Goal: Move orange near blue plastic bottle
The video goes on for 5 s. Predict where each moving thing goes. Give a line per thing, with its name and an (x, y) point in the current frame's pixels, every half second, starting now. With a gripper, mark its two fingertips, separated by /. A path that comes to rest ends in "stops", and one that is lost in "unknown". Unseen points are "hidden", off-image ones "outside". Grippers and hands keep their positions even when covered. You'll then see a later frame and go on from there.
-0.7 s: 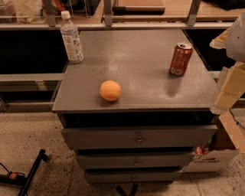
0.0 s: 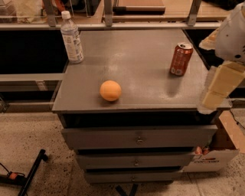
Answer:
robot gripper: (205, 111)/(201, 46) (170, 103)/(171, 38) (151, 98)/(155, 38) (141, 95)/(147, 41) (131, 92)/(139, 45) (125, 96)/(135, 52) (119, 99)/(131, 60) (114, 103)/(126, 67) (109, 101)/(117, 74) (105, 98)/(108, 81) (105, 97)/(107, 82)

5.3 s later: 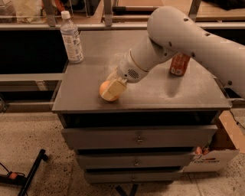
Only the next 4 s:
orange: (110, 91) (113, 80) (104, 64) (93, 52) (83, 48) (80, 50) (80, 54) (80, 58) (80, 59)
robot gripper: (105, 98)/(107, 82) (108, 87)/(110, 72) (99, 71)/(101, 55) (88, 58)/(90, 43) (79, 54)/(81, 40) (75, 56)/(78, 43) (75, 60)/(78, 47) (75, 63)/(78, 51) (74, 64)/(78, 52)

